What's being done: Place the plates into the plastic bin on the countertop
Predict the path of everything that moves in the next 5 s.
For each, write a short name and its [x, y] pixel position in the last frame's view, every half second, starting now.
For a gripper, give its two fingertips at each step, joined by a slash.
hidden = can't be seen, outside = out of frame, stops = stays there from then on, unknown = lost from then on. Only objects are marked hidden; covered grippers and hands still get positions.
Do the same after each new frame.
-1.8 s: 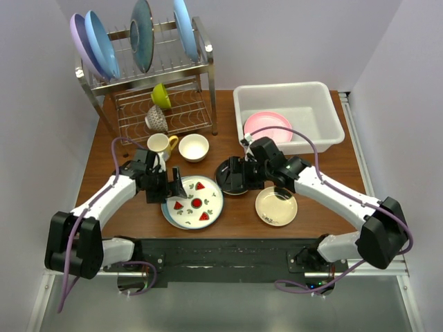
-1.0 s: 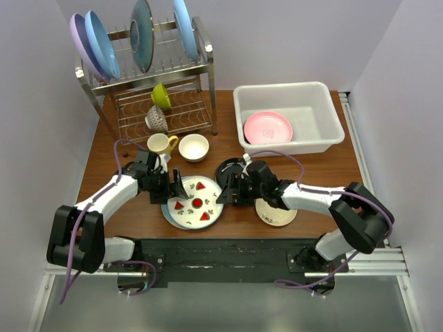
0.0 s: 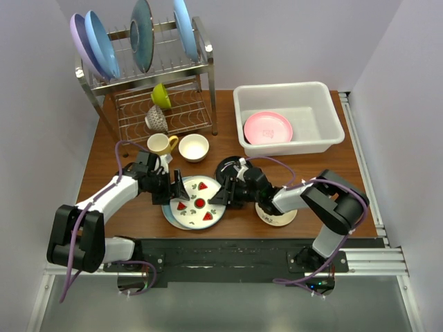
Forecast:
white watermelon-pattern plate: [198, 202] [198, 201] [197, 202] [195, 200] [195, 201] [197, 202] [201, 205] [207, 206] [220, 200] [232, 189] [240, 166]
robot's left gripper: [173, 202]/[189, 198] [173, 203]/[189, 198] [173, 203]/[189, 199] [172, 202]/[188, 199] [172, 202]/[188, 198] [173, 202]/[191, 198] [178, 193]/[195, 191] [177, 182]/[194, 181] [174, 175]/[192, 175] stops
robot's right gripper: [209, 202]/[218, 204] [211, 201]/[218, 203] [211, 203]/[216, 204] [206, 201]/[209, 201] [207, 203]/[209, 204] [209, 204]/[211, 204] [212, 203]/[214, 203] [220, 206]/[222, 205] [234, 207]/[237, 207] [246, 192]/[248, 191] [257, 166]/[260, 166]

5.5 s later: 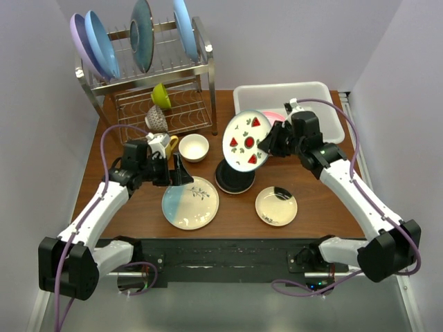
white watermelon-pattern plate: [247, 141] [256, 124] [270, 114] [271, 117] [268, 119] [267, 122] [267, 126] stops
robot's right gripper: [260, 145]/[262, 145] [267, 127]/[270, 128] [281, 119]/[283, 121] [281, 122]/[283, 124] [278, 124]/[280, 126] [275, 127]/[277, 129] [272, 129]/[277, 133] [270, 127]/[280, 136] [273, 127]/[285, 135] [276, 132]/[290, 139] [269, 134]/[283, 139]

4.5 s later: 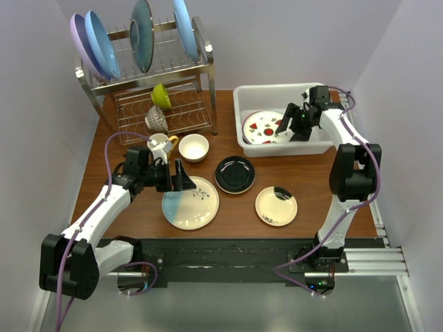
robot's left gripper: [179, 187]/[195, 186] [179, 186]/[195, 185] [178, 187]/[194, 185] [171, 190]/[189, 187] [163, 192]/[183, 188] [159, 195]/[178, 189] [160, 199]/[180, 193] stops
robot's right gripper: [276, 132]/[290, 139] [269, 133]/[284, 139] [276, 116]/[293, 122] [271, 131]/[289, 136] [252, 150]/[270, 153] [235, 177]/[253, 179] [219, 198]/[236, 199] [210, 200]/[224, 203] [205, 198]/[216, 202] stops

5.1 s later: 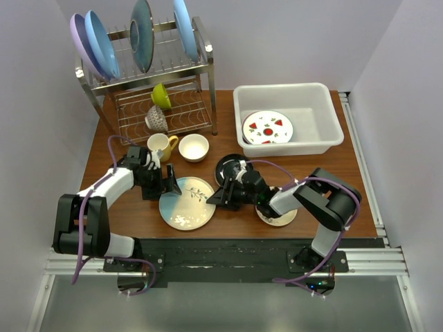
blue and cream plate: [188, 203] [188, 204] [192, 202] [196, 201] [198, 201] [200, 202] [208, 203] [224, 203] [228, 201] [231, 193] [242, 176]
robot's left gripper: [162, 198]/[181, 193] [163, 197]/[182, 192] [165, 196]/[183, 191] [174, 196]/[190, 191] [175, 196]/[191, 191] [177, 199]/[193, 194] [179, 194]/[194, 190] stops
robot's right gripper: [206, 201]/[214, 205] [208, 204]/[214, 207] [210, 202]/[214, 204] [209, 202]/[211, 204] [208, 200]/[209, 201] [210, 201]/[212, 201] [217, 201]/[220, 201] [232, 202]/[235, 202] [235, 199]/[238, 199] [237, 193]/[240, 193] [247, 175]/[251, 175]

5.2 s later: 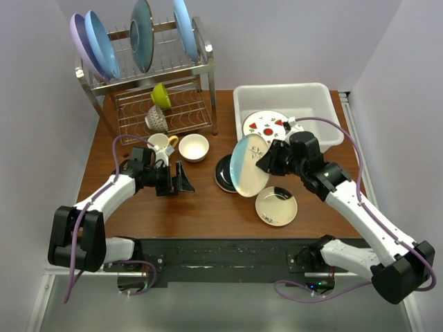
blue and cream plate: [250, 165] [250, 145] [261, 124] [271, 117] [274, 116] [272, 123] [271, 123] [269, 124] stops
robot's right gripper: [257, 163]/[260, 164] [259, 143]/[262, 144] [272, 122]/[273, 124] [281, 115]/[282, 117] [284, 116]/[285, 119] [282, 123]/[283, 125] [281, 122]/[282, 125] [279, 124]/[280, 127] [275, 122]/[276, 125] [273, 125]/[277, 131] [273, 125]/[282, 132]

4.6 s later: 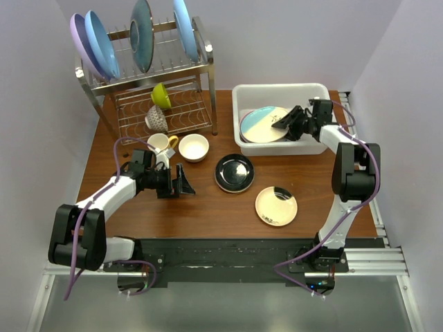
robot's right gripper: [273, 126]/[278, 133] [272, 126]/[282, 132] [271, 131]/[283, 135] [267, 131]/[283, 135] [265, 132]/[285, 135] [267, 133]/[288, 136] [262, 135]/[280, 139] [262, 132]/[280, 137] [263, 125]/[282, 130] [267, 121]/[287, 126] [270, 153]/[289, 159]

